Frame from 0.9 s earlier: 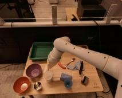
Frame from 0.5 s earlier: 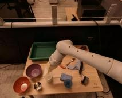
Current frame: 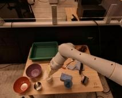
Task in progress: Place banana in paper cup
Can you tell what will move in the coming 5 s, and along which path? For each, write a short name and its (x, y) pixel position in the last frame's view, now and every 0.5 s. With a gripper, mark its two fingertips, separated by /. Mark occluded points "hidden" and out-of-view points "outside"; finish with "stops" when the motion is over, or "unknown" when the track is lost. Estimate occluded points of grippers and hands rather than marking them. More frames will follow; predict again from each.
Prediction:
robot's right gripper: (49, 74)/(48, 74) (51, 77)/(45, 79) (55, 75)/(43, 79) (56, 74)/(43, 78) (57, 74)/(44, 76) stops

